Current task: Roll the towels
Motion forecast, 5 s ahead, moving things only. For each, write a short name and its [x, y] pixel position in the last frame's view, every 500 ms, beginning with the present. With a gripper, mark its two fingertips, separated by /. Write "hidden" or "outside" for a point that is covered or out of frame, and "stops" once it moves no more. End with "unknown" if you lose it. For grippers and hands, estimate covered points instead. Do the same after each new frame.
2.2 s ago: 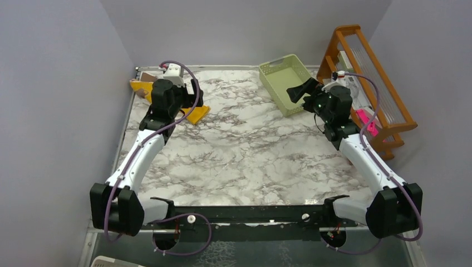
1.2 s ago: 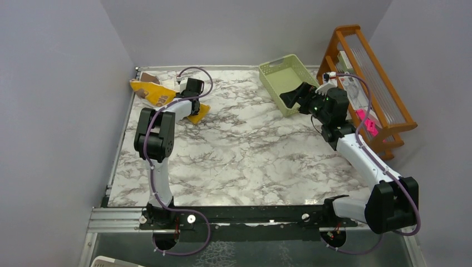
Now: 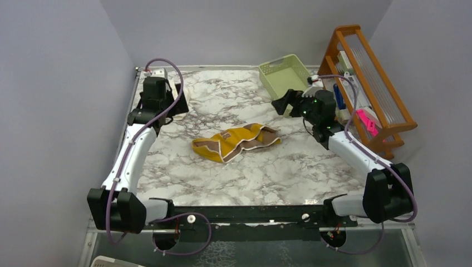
brown and yellow bear towel: [235, 142] [230, 148] [230, 148] [230, 147] [230, 146] [226, 140] [211, 121] [205, 121] [203, 122] [213, 127] [224, 135]
robot's left gripper: [162, 109]/[185, 104] [188, 144]/[207, 143] [192, 154]/[210, 153] [190, 144]/[208, 144] [199, 153]/[201, 153] [185, 137]/[186, 137] [162, 130]/[162, 130] [144, 128]/[157, 119] [167, 136]/[172, 132] [175, 143]/[180, 139] [176, 151]/[181, 146]
robot's right gripper: [272, 102]/[289, 102] [269, 137]/[287, 135] [270, 134]/[285, 132] [262, 127]/[277, 122] [259, 125]/[266, 123] [262, 116]/[262, 116] [248, 94]/[250, 93] [245, 107]/[254, 104] [234, 127]/[234, 126] [250, 137]/[250, 137] [267, 148]/[268, 148]

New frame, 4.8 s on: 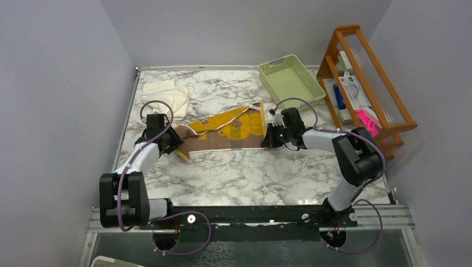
brown and yellow bear towel: [223, 133] [224, 137] [224, 142] [224, 144] [224, 144] [220, 141] [219, 141] [221, 144] [222, 146] [227, 149] [227, 149]
cream towel: [165, 97] [165, 97] [165, 97] [165, 97] [165, 97] [165, 97] [165, 96] [163, 94] [158, 90] stops
robot's left gripper: [178, 146]/[183, 141] [167, 150]/[172, 145] [162, 148]/[167, 143] [180, 135]/[185, 132] [197, 144]/[198, 144] [194, 132]/[194, 132] [180, 124]/[180, 124] [178, 109]/[178, 108] [172, 99]/[172, 98] [157, 103]/[157, 102] [179, 137]/[179, 137]
robot's right gripper: [262, 145]/[263, 145] [274, 153]/[275, 153] [281, 146]/[287, 147] [263, 128]/[272, 127] [263, 134]/[264, 134] [263, 141]/[263, 141] [264, 145]/[265, 145] [266, 150]/[267, 150] [266, 154]/[267, 154] [270, 157]/[272, 157] [255, 155]/[258, 154]

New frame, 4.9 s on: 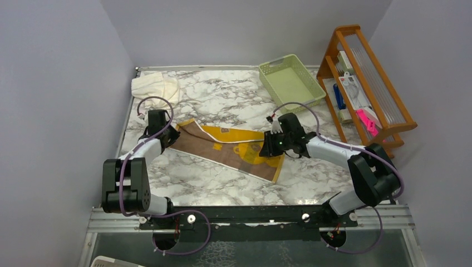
robot's left gripper: [177, 134]/[177, 134] [183, 135]/[183, 135] [183, 136]/[183, 136] [182, 137]/[183, 137] [182, 139]/[182, 139] [182, 142]/[182, 142] [182, 143]/[183, 143] [183, 144]/[183, 143] [183, 144]/[183, 144] [183, 145]/[183, 145] [181, 148]/[181, 148]
robot's right gripper: [260, 154]/[263, 153] [223, 149]/[225, 147] [209, 147]/[212, 146] [215, 129]/[219, 127] [219, 120]/[227, 117] [195, 119]/[201, 114] [194, 128]/[199, 123] [191, 132]/[192, 131] [191, 123]/[191, 123] [188, 102]/[192, 97] [224, 108]/[231, 103]

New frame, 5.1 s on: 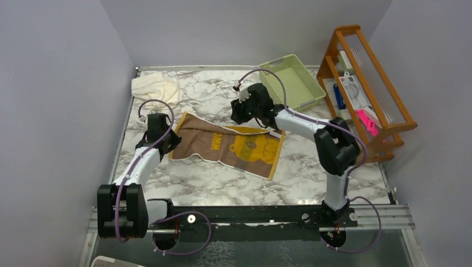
brown and yellow bear towel: [227, 145] [226, 145] [222, 146] [218, 142] [218, 142] [218, 142] [218, 142] [220, 140] [225, 138] [228, 140] [229, 144]
robot's left gripper: [179, 140]/[180, 139] [189, 122]/[190, 122] [187, 116]/[188, 116] [175, 115]/[176, 114] [168, 111]/[175, 108] [168, 113]/[174, 111] [168, 113]/[174, 111] [171, 112]/[171, 112] [169, 112]/[169, 112] [169, 120]/[169, 119] [167, 130]/[167, 130]
robot's right gripper: [231, 118]/[238, 113] [245, 152]/[246, 152] [249, 158]/[249, 158] [252, 162]/[258, 160] [263, 110]/[273, 109] [270, 124]/[280, 124] [270, 123]/[279, 123] [274, 123]/[275, 123] [279, 107]/[280, 107] [283, 115]/[284, 115] [285, 124]/[286, 124]

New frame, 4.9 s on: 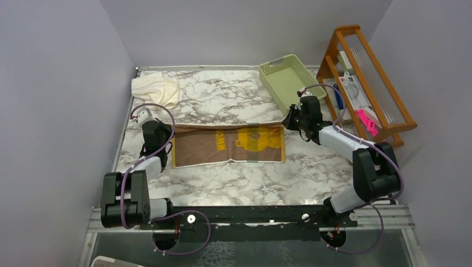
robot's left gripper: [168, 125]/[168, 125] [164, 132]/[165, 131] [166, 142]/[166, 141] [168, 153]/[169, 152] [166, 162]/[173, 153] [169, 144]/[180, 134] [182, 149]/[191, 141] [180, 150]/[189, 142] [178, 142]/[187, 134] [179, 140]/[191, 131] [177, 146]/[190, 136]
robot's right gripper: [285, 122]/[285, 122] [286, 127]/[287, 127] [288, 142]/[288, 142] [289, 146]/[290, 146] [286, 146]/[299, 149] [275, 137]/[287, 139] [263, 142]/[275, 142] [268, 141]/[281, 142] [270, 132]/[282, 135] [274, 129]/[287, 133] [277, 132]/[290, 136]

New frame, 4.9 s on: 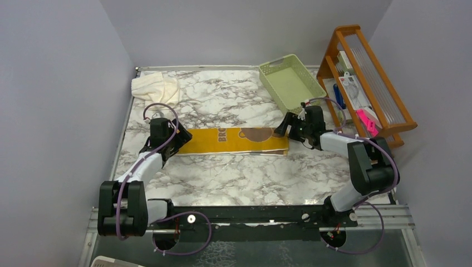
robot's left gripper: [178, 144]/[191, 134] [174, 144]/[187, 134] [178, 143]/[190, 133] [181, 144]/[193, 135] [182, 144]/[193, 135] [182, 144]/[193, 135] [182, 144]/[193, 135] [183, 144]/[193, 137] [184, 143]/[193, 136] [176, 141]/[188, 131] [167, 145]/[178, 136]
robot's right gripper: [275, 131]/[288, 135] [282, 126]/[295, 128] [277, 139]/[290, 140] [285, 146]/[292, 148] [285, 148]/[290, 150] [288, 147]/[288, 148] [289, 142]/[290, 142] [290, 150]/[290, 151] [287, 156]/[288, 156] [285, 150]/[292, 153] [284, 143]/[292, 145]

